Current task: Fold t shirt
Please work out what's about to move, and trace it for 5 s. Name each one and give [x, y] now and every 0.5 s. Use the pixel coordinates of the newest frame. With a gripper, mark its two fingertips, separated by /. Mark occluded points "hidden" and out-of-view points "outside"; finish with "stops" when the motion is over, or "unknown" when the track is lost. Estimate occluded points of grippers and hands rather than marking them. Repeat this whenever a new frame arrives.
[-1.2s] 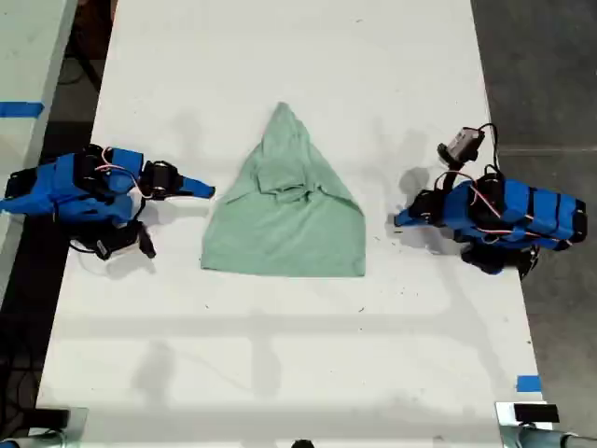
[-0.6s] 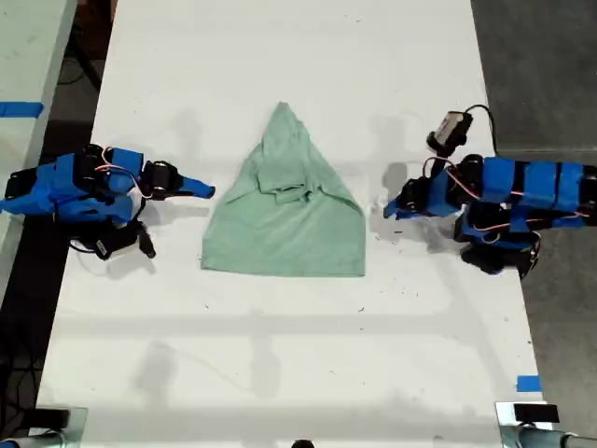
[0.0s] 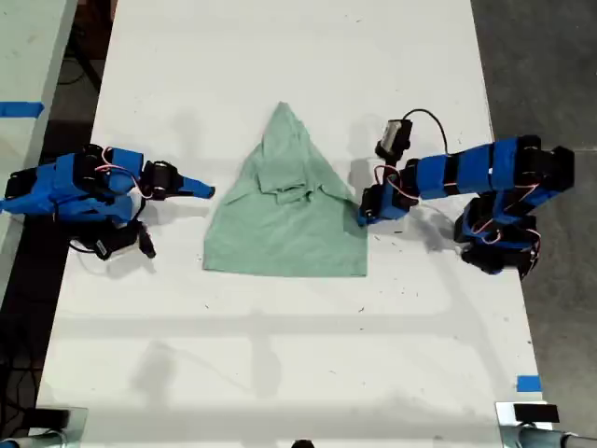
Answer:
robot's right gripper: [363, 217]/[365, 218] [332, 201]/[334, 202] [281, 213]/[285, 213] [311, 198]/[312, 198] [388, 216]/[389, 216] [394, 219]/[395, 220] stops

